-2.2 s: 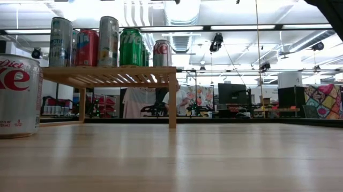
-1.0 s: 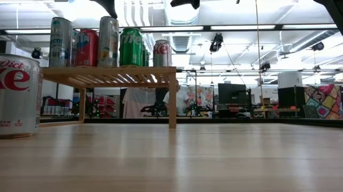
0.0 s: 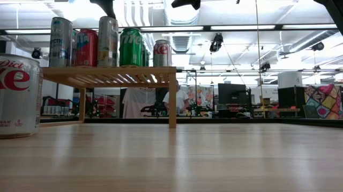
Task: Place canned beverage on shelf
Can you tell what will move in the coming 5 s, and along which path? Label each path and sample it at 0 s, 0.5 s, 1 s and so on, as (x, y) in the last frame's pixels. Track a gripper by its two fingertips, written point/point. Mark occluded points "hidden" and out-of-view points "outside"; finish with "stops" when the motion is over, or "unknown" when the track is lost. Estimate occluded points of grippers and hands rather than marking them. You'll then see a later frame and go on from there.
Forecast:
robot's left gripper: (112, 21)/(112, 21) (113, 21)/(113, 21) (113, 21)/(113, 21) (116, 21)/(116, 21) (115, 20)/(115, 20) (111, 20)/(111, 20) (106, 21)/(106, 21) (108, 19)/(108, 19) (109, 17)/(109, 17) outside outside
robot's right gripper: (171, 7)/(172, 7) (171, 7)/(172, 7) (171, 7)/(172, 7) (171, 7)/(172, 7) (171, 7)/(172, 7) (171, 7)/(172, 7) (171, 7)/(172, 7) (171, 7)/(172, 7) (171, 7)/(172, 7) (173, 4)/(173, 4) outside

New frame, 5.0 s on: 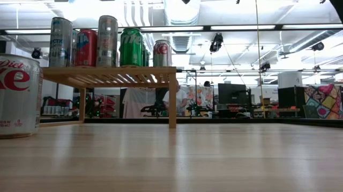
silver Diet Coke can: (12, 96) (12, 96) (12, 96) (12, 96) (16, 96) (35, 97) (38, 97) (47, 97) (57, 88) (71, 44) (121, 0)
robot's left gripper: outside outside outside outside outside (6, 86)/(6, 86) (9, 102)/(9, 102) (27, 102)/(27, 102) (32, 102)/(32, 102) (39, 17)/(39, 17) outside
robot's right gripper: outside outside (117, 3)/(117, 4) (96, 20)/(97, 21) (86, 53)/(87, 54) (64, 71)/(77, 78) (57, 73)/(80, 81) (40, 89)/(67, 92) (32, 91)/(55, 93) (48, 32)/(66, 43) outside

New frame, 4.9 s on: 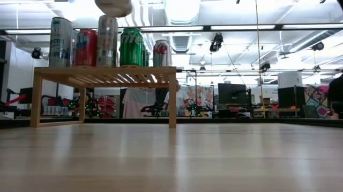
silver Diet Coke can: (114, 0) (152, 0) (157, 14) (162, 28) (163, 34) (160, 41) (160, 45) stops
robot's right gripper: outside outside (153, 3)/(156, 13) (153, 25)/(158, 32) (153, 31)/(159, 38) (150, 37)/(156, 44) (149, 44)/(156, 49) (149, 44)/(157, 50) (147, 37)/(155, 44) (146, 4)/(154, 14) outside

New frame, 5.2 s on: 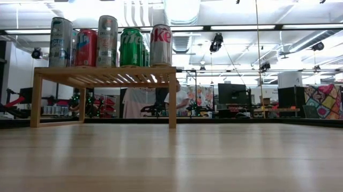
robot's left gripper: outside outside outside outside outside outside outside outside outside outside (44, 9)/(44, 9)
robot's right gripper: outside (174, 39)/(174, 39) (167, 38)/(167, 38) (166, 40)/(166, 40) (166, 25)/(166, 25) (185, 7)/(185, 7) (207, 15)/(207, 15) (219, 15)/(219, 15) (233, 10)/(233, 10) (241, 11)/(241, 11) (244, 27)/(244, 27)

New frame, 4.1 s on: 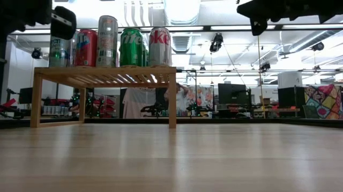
robot's left gripper: outside outside (45, 10)/(45, 10) (54, 28)/(54, 28) (57, 34)/(57, 34) (57, 36)/(57, 36) (58, 33)/(58, 33) (59, 17)/(59, 17) stops
robot's right gripper: (236, 10)/(236, 10) (241, 15)/(241, 15) (245, 29)/(245, 29) (252, 46)/(252, 46) (255, 59)/(255, 59) (254, 65)/(254, 65) stops

